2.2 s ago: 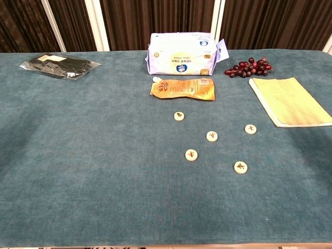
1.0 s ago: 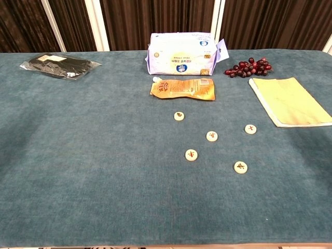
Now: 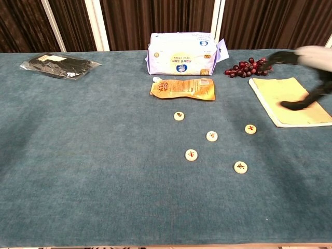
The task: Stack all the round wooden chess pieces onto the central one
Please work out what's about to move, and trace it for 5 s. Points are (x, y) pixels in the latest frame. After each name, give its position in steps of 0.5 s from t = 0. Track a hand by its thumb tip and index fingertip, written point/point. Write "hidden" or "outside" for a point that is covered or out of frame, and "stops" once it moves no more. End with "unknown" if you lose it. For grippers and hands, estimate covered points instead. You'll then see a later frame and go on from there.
round wooden chess piece with black character: (179, 116) (179, 116) (179, 116) (179, 116) (179, 116) (179, 117) (179, 117) (179, 118) (180, 114) (192, 117) (209, 126)
right robot hand: (281, 103)/(260, 70) (213, 101)/(201, 75) (178, 104)/(171, 86) (178, 116)/(173, 103) (180, 120)/(176, 110) (181, 121)/(178, 112) (179, 122)/(177, 113) (178, 122)/(176, 113) (179, 118)/(177, 110) (192, 122)/(189, 113) (209, 131)/(205, 122)

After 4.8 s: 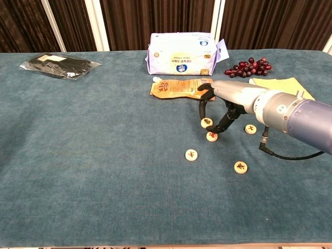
round wooden chess piece with black character: (206, 123) (212, 132) stops
right robot hand: (206, 128)/(203, 119) (212, 136)/(208, 128) (211, 138)/(207, 129) (211, 137)/(206, 128) (210, 137)/(207, 128) (211, 137)/(207, 128) (212, 137)/(208, 128) (212, 138)/(207, 129) (212, 138)/(207, 129) (214, 134)/(208, 124) (233, 120)/(226, 109)

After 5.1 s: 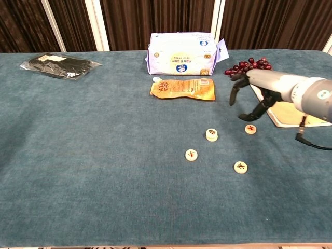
round wooden chess piece with red character: (251, 129) (251, 129) (251, 129) (251, 130) (251, 131) (246, 126) (228, 121) (214, 125) (212, 128) stops
right robot hand: (239, 116)/(231, 105) (251, 128)/(243, 117) (254, 132)/(247, 122) (253, 133)/(249, 125) (252, 135)/(249, 126) (247, 131)/(244, 122) (229, 125)/(225, 116) (216, 129)/(211, 121) (214, 133)/(209, 124) (214, 135)/(209, 125) (214, 135)/(209, 126)

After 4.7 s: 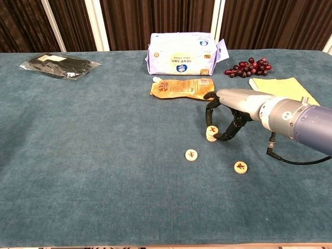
right robot hand: (214, 135)/(209, 126) (214, 135)/(209, 126) (214, 135)/(209, 126) (215, 135)/(210, 126) (215, 135)/(209, 125) (214, 133)/(204, 120) (208, 142)/(195, 125) (200, 156)/(186, 137) (195, 161)/(183, 144) (195, 161)/(186, 149) (195, 162)/(188, 151)

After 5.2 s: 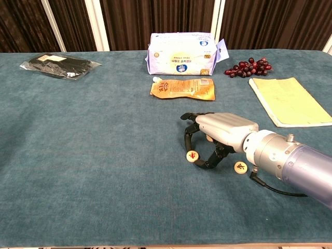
round wooden chess piece with red character: (192, 156) (191, 154) (201, 122) (213, 123) (214, 126) stops
right robot hand: (195, 162)/(189, 151) (193, 159)/(187, 149) (203, 127)/(198, 117) (215, 128)/(210, 119) (216, 131)/(211, 121) (216, 131)/(211, 121) (216, 132)/(212, 122) (216, 131)/(211, 122) (216, 131)/(209, 120) (219, 126)/(209, 111) (256, 139)/(243, 118)

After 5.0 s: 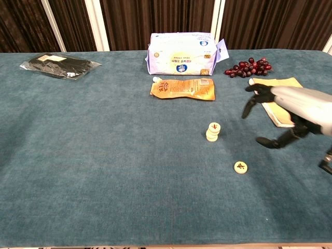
round wooden chess piece with black character: (241, 167) (241, 167) (241, 167) (241, 167) (241, 168) (241, 169) (242, 166) (239, 140) (222, 119) (213, 119) (213, 123)
right robot hand: (256, 139)/(243, 118) (254, 171)/(242, 148) (248, 173)/(239, 152) (246, 174)/(239, 158) (243, 176)/(238, 162) (242, 176)/(238, 163) (242, 173)/(238, 160) (240, 147)/(236, 135) (222, 124)/(219, 114) (213, 125)/(209, 115) (213, 129)/(209, 119)

